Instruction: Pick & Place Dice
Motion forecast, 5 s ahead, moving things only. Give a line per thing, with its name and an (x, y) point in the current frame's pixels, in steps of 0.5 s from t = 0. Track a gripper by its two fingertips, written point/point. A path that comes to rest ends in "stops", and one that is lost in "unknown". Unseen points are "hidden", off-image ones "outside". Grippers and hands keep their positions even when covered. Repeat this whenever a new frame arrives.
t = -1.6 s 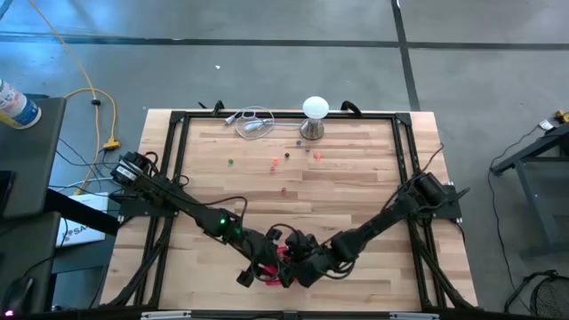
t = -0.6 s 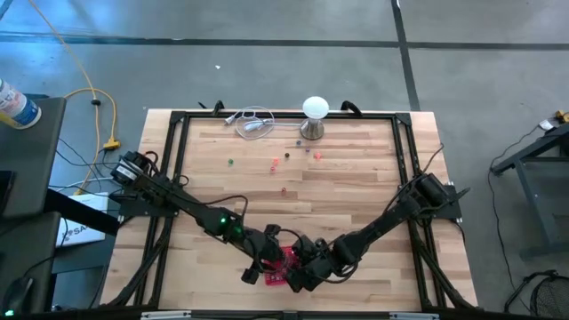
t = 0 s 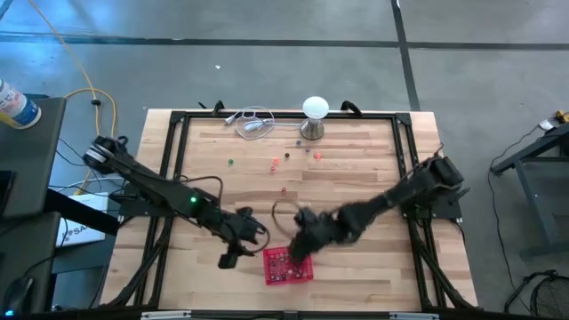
robot's left gripper: (258, 245)/(255, 255) (251, 233)/(253, 243) (251, 231)/(254, 239) (255, 219)/(259, 227) (258, 219)/(261, 227) (258, 218)/(262, 226) (257, 224)/(260, 233) (244, 245)/(245, 254) (240, 256)/(239, 267) (232, 275)/(231, 286) (229, 273)/(229, 284)
robot's right gripper: (290, 246)/(300, 235) (308, 184)/(318, 176) (320, 157)/(326, 146) (321, 161)/(326, 150) (316, 163)/(320, 152) (316, 160)/(319, 153) (319, 157)/(319, 156) (310, 190)/(310, 189) (297, 265)/(297, 263) (284, 272)/(290, 263) (278, 273)/(284, 261)

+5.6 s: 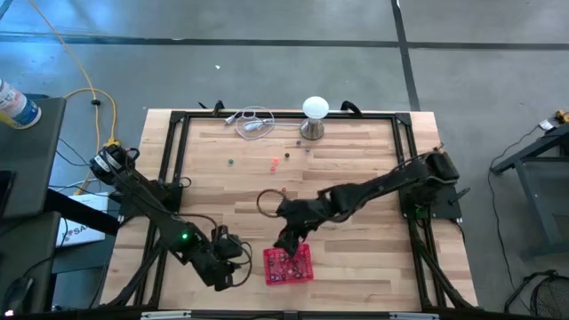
robot's left gripper: (239, 257)/(241, 267) (248, 214)/(253, 222) (236, 170)/(244, 173) (217, 152)/(226, 154) (225, 153)/(233, 155) (229, 154)/(237, 156) (228, 159)/(236, 162) (229, 162)/(233, 165) (230, 163)/(232, 164) (254, 179)/(255, 181) (284, 234)/(285, 236)
robot's right gripper: (274, 246)/(280, 236) (308, 196)/(317, 182) (334, 187)/(344, 173) (337, 184)/(348, 171) (328, 164)/(339, 151) (326, 163)/(338, 150) (325, 163)/(336, 150) (325, 160)/(336, 147) (323, 161)/(334, 149) (320, 175)/(330, 161) (318, 196)/(327, 181)

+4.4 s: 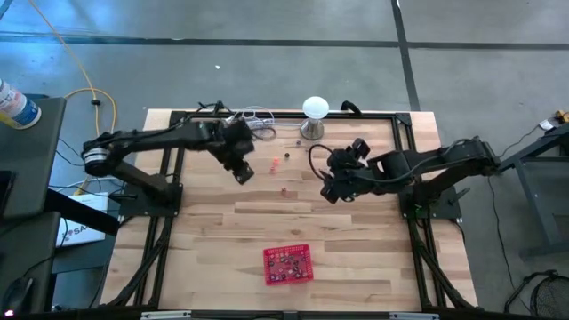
robot's left gripper: (247, 174)/(248, 175) (283, 223)/(283, 225) (279, 260)/(279, 263) (285, 271)/(285, 275) (287, 263)/(288, 273) (284, 263)/(286, 274) (289, 265)/(290, 276) (287, 263)/(288, 274) (286, 260)/(287, 271) (282, 257)/(283, 268) (255, 260)/(255, 271)
robot's right gripper: (320, 171)/(330, 157) (319, 191)/(329, 176) (309, 217)/(317, 202) (302, 251)/(309, 234) (302, 257)/(307, 239) (320, 278)/(325, 262) (312, 262)/(322, 250) (285, 267)/(294, 255) (297, 269)/(306, 256) (299, 260)/(309, 248) (288, 248)/(296, 233)

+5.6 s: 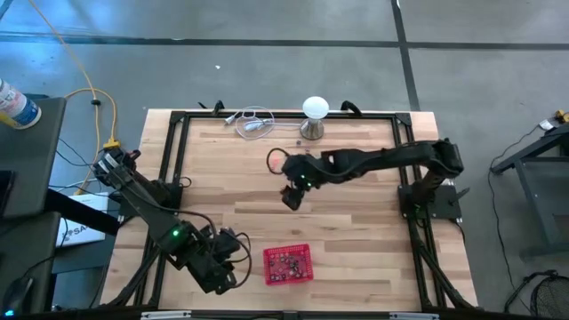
robot's left gripper: (231, 257)/(235, 267) (232, 250)/(237, 259) (235, 245)/(240, 254) (237, 241)/(243, 250) (237, 244)/(243, 253) (236, 248)/(241, 257) (243, 258)/(247, 268) (250, 273)/(253, 283) (240, 276)/(244, 286) (240, 251)/(245, 261) (233, 235)/(240, 244)
robot's right gripper: (281, 195)/(287, 182) (281, 193)/(287, 182) (281, 195)/(287, 184) (283, 195)/(287, 186) (287, 192)/(288, 191) (290, 193)/(290, 191) (299, 250)/(299, 249) (299, 271)/(302, 264) (293, 256)/(297, 248) (301, 206)/(306, 200) (308, 150)/(314, 145)

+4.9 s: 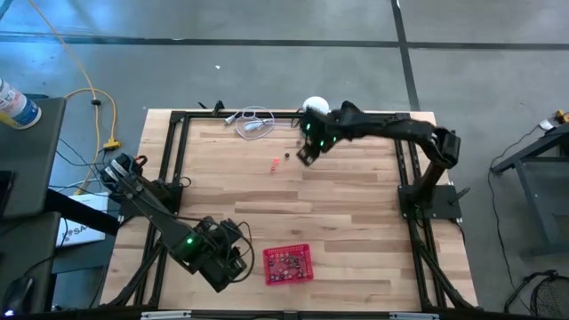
robot's left gripper: (233, 238)/(239, 247) (241, 222)/(248, 229) (251, 214)/(259, 221) (252, 210)/(259, 217) (244, 207)/(251, 215) (237, 200)/(244, 208) (237, 200)/(244, 208) (234, 199)/(240, 207) (232, 195)/(238, 203) stops
robot's right gripper: (306, 156)/(311, 152) (311, 149)/(316, 143) (309, 151)/(314, 144) (309, 158)/(313, 150) (320, 167)/(323, 160) (322, 168)/(326, 161) (310, 160)/(314, 154) (311, 157)/(315, 151) (317, 153)/(322, 148) stops

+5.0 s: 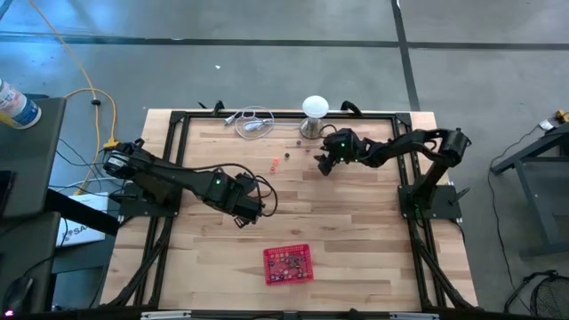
purple die: (308, 150) (308, 150) (308, 150) (308, 150) (308, 150) (308, 150) (307, 151) (305, 154) (302, 157) (274, 153) (281, 157)
robot's left gripper: (233, 191)/(239, 200) (233, 191)/(239, 199) (234, 190)/(240, 199) (234, 190)/(240, 198) (235, 188)/(241, 197) (235, 189)/(241, 197) (235, 189)/(241, 197) (234, 188)/(240, 197) (234, 187)/(240, 196) (242, 191)/(248, 200) (245, 207)/(251, 215)
robot's right gripper: (314, 157)/(319, 149) (317, 155)/(324, 147) (313, 157)/(319, 149) (308, 159)/(313, 150) (304, 161)/(309, 152) (304, 162)/(308, 154) (306, 158)/(306, 157) (306, 158)/(306, 157) (301, 159)/(301, 159) (308, 170)/(308, 170) (312, 181)/(313, 174)

